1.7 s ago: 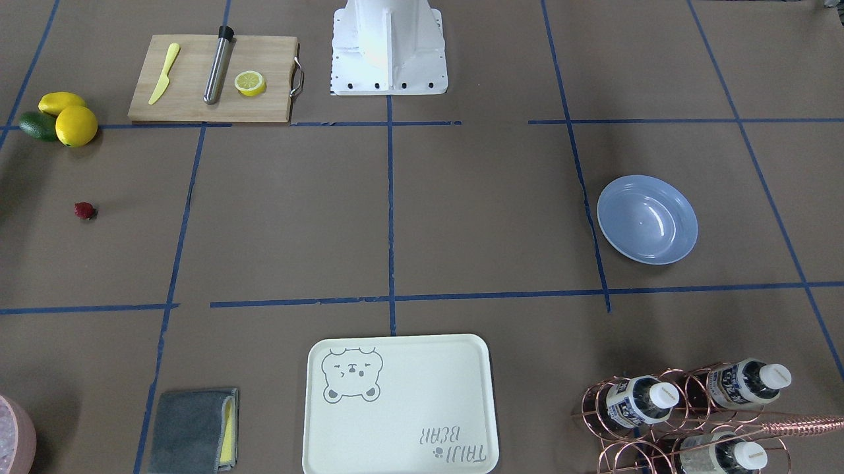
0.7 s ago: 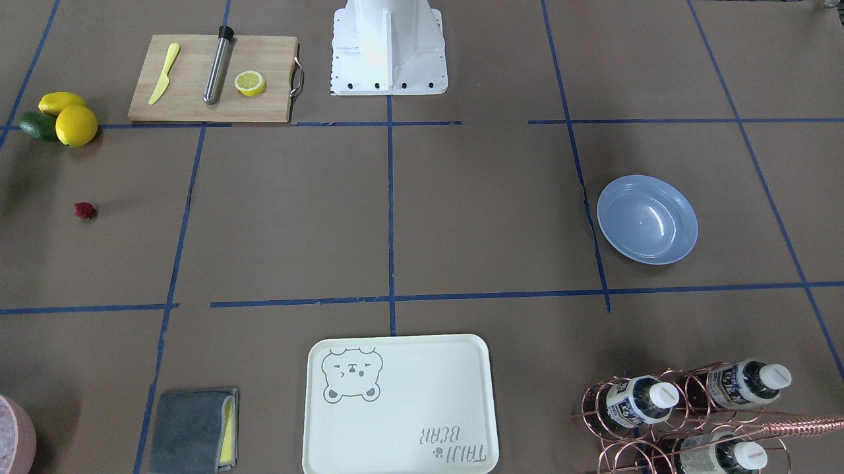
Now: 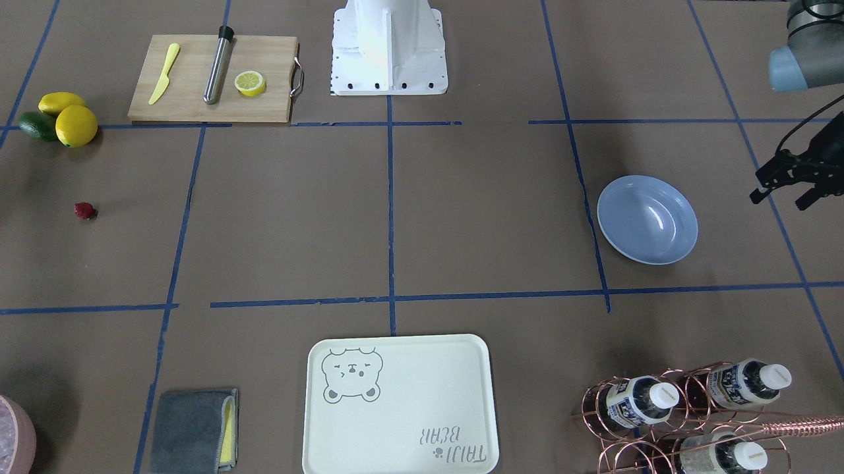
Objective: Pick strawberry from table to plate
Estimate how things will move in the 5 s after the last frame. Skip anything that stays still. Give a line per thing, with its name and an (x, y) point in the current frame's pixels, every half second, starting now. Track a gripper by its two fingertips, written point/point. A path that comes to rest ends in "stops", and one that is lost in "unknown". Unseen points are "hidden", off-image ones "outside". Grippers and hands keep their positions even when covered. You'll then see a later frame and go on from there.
blue plate: (648, 220) (648, 220) (648, 219) (637, 217) (573, 216) (509, 215) (447, 213) (423, 210) (399, 206) (386, 204) (386, 204)
robot's left gripper: (795, 208)/(752, 201) (723, 213)/(686, 210) (703, 214)/(675, 213) (688, 215)/(685, 215) (681, 205)/(678, 205) (616, 216)/(614, 216) (499, 199)/(497, 199) (443, 188)/(441, 189) (449, 182)/(427, 185) (487, 183)/(445, 187) (494, 185)/(452, 189)
robot's right gripper: outside outside outside outside outside (22, 211)/outside (63, 206)/(13, 213) (73, 203)/(23, 209) (81, 203)/(32, 209) (111, 203)/(62, 207) (107, 204)/(60, 207)

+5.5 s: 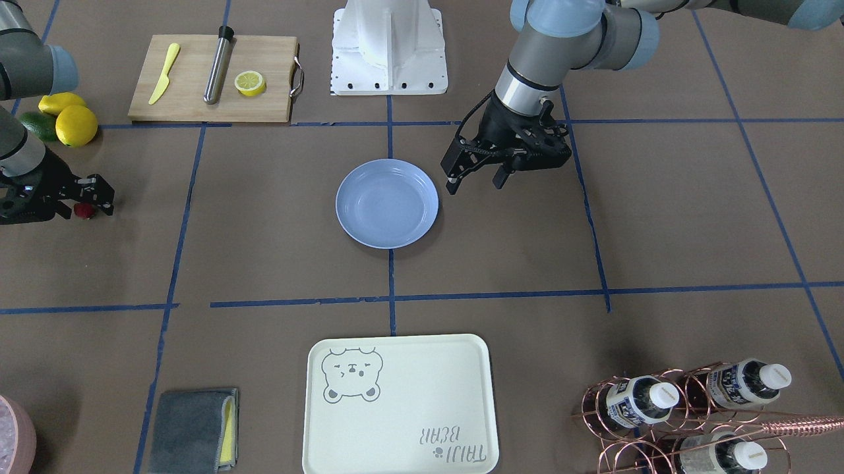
red strawberry: (86, 211) (86, 211) (90, 211) (98, 211) (105, 211) (155, 216) (265, 210) (367, 198) (384, 203) stops
robot's left gripper: (495, 186)/(452, 190) (495, 185)/(452, 189) (494, 185)/(451, 189) (493, 184)/(451, 188) (496, 185)/(453, 189) (554, 200)/(506, 203) (633, 205)/(579, 206) (728, 211)/(669, 205) (782, 210)/(720, 201) (784, 211)/(722, 203) (786, 216)/(724, 207)
robot's right gripper: (111, 213)/(71, 216) (109, 216)/(76, 219) (103, 213)/(71, 216) (101, 212)/(72, 214) (101, 212)/(84, 214) (159, 222)/(142, 225) (293, 207)/(275, 210) (380, 201)/(364, 202) (399, 206)/(384, 207) (395, 211)/(380, 211) (404, 208)/(375, 210)

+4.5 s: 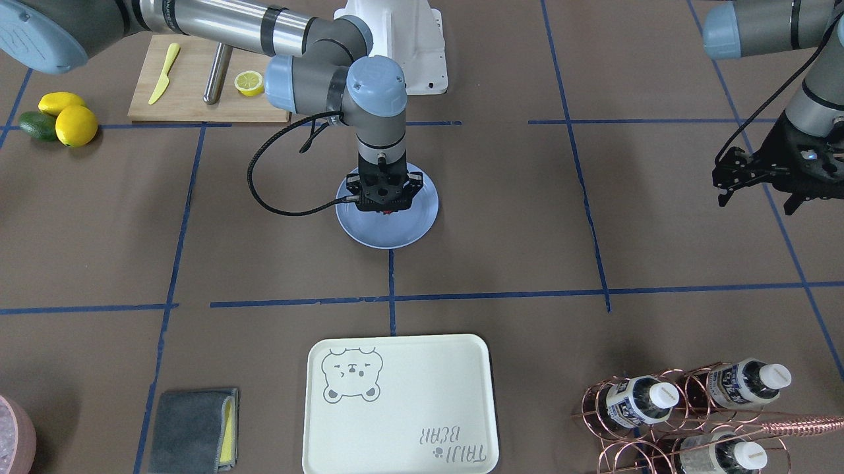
robot's left gripper: (784, 212)/(722, 203) (786, 216)/(725, 208) (792, 220)/(731, 212) outside/(788, 199) outside/(839, 184) outside/(838, 173) outside outside stops
robot's right gripper: (395, 211)/(380, 212) (406, 208)/(374, 209) (405, 203)/(358, 206) (321, 192)/(267, 195) (155, 203)/(94, 214) outside outside outside outside outside outside

